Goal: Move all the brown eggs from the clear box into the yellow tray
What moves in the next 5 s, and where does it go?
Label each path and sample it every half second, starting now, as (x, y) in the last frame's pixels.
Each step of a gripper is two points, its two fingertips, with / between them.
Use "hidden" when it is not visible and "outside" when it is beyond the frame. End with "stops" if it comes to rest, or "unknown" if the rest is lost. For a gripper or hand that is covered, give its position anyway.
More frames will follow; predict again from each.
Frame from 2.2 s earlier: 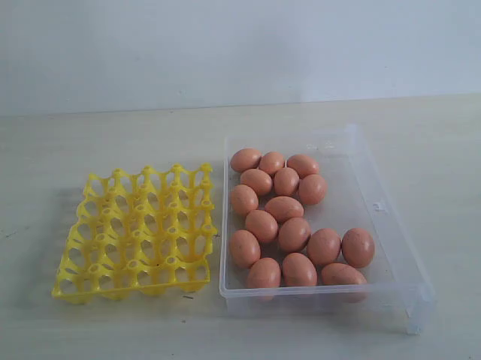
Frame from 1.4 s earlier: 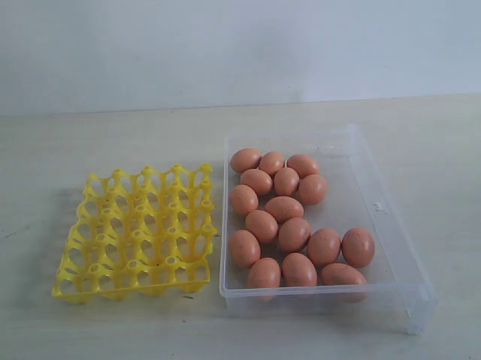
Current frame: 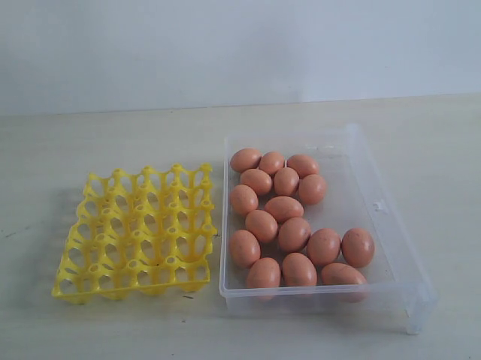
robot's right gripper: outside outside outside outside outside outside (401, 201)/(435, 199) (337, 196)/(369, 190) (299, 220)/(331, 213) (296, 243)/(327, 237) (313, 243)/(344, 238)

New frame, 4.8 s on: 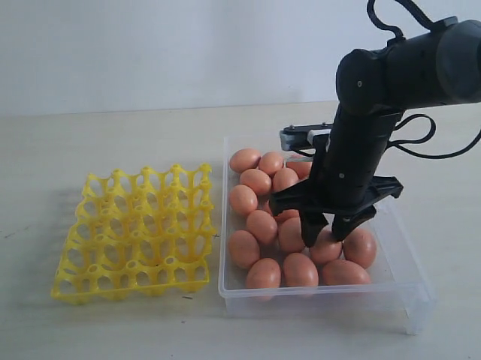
brown egg: (325, 246) (325, 250) (325, 249) (326, 251) (331, 255) (326, 247) (308, 221) (265, 163) (195, 128) (107, 129) (106, 149)
brown egg: (359, 247) (359, 247) (360, 248) (363, 249) (376, 252) (371, 253) (357, 245) (338, 233) (326, 225) stops
brown egg: (346, 278) (346, 279) (345, 278) (350, 279) (363, 278) (344, 277) (333, 277) stops
robot's right gripper: (304, 240)/(335, 235) (310, 238)/(342, 234) (309, 241)/(340, 239) (309, 250)/(341, 248) (311, 271)/(349, 267) (303, 252)/(338, 248) (303, 243)/(334, 236) (278, 156)/(310, 149) (155, 129)/(190, 112) (77, 142)/(111, 125) (88, 164)/(116, 149)

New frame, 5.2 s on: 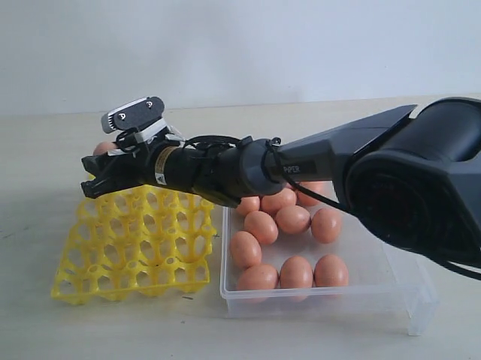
brown egg: (106, 157) (99, 167) (102, 174) (106, 179) stops
robot's right gripper: (88, 162)/(116, 147) (81, 176)/(107, 161) (88, 181)/(114, 166) (82, 162)/(114, 147) (64, 102)/(92, 98) (221, 130)/(221, 130) (252, 120)/(252, 120) (258, 109)/(258, 109) (271, 88)/(271, 87) (318, 112)/(325, 108) (290, 190)/(321, 178)

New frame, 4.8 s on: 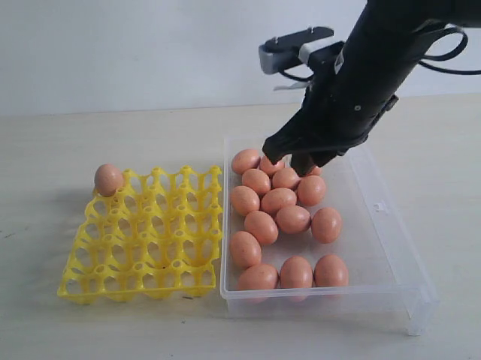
brown egg: (326, 225) (326, 225) (327, 224) (327, 224) (329, 227) (326, 228) (324, 228) (321, 216) (296, 150) (208, 135) (142, 139)
robot's right gripper: (296, 168)/(315, 159) (291, 196)/(326, 191) (296, 201)/(329, 203) (313, 199)/(345, 204) (316, 210)/(349, 215) (311, 223)/(344, 225) (310, 225)/(342, 227) (315, 219)/(346, 216) (292, 143)/(324, 139) (183, 122)/(215, 112) (132, 149)/(163, 136)

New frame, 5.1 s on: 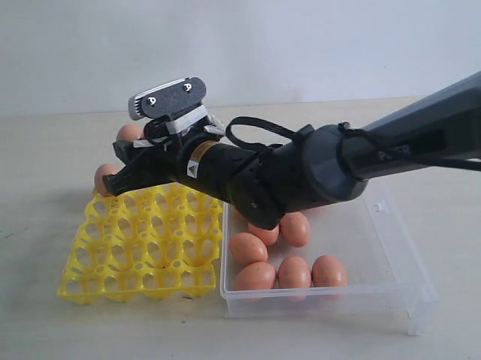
brown egg: (131, 139) (131, 147) (132, 155) (132, 162) (136, 172) (138, 178) stops
robot's right gripper: (120, 148)/(151, 134) (107, 161)/(135, 147) (118, 170)/(146, 157) (122, 169)/(149, 156) (124, 174)/(153, 158) (119, 144)/(151, 129) (212, 171)/(213, 170) (324, 239)/(339, 233) (306, 265)/(345, 257) (304, 272)/(342, 266) (302, 278)/(340, 272)

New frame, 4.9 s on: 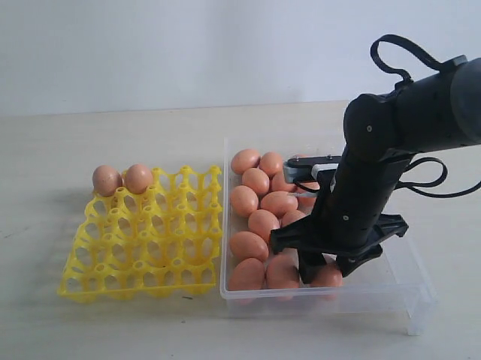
brown egg: (325, 278) (316, 255) (291, 136) (218, 113) (166, 126) (159, 161) (161, 167) (166, 175) stops
robot's right gripper: (303, 275)/(340, 269) (292, 258)/(324, 252) (264, 133)/(296, 126) (208, 121)/(237, 112) (140, 127)/(167, 118) (145, 168)/(169, 155) (146, 168)/(169, 154) (146, 171)/(173, 155) (156, 142)/(182, 134) (243, 122)/(244, 122) (255, 215)/(283, 202)

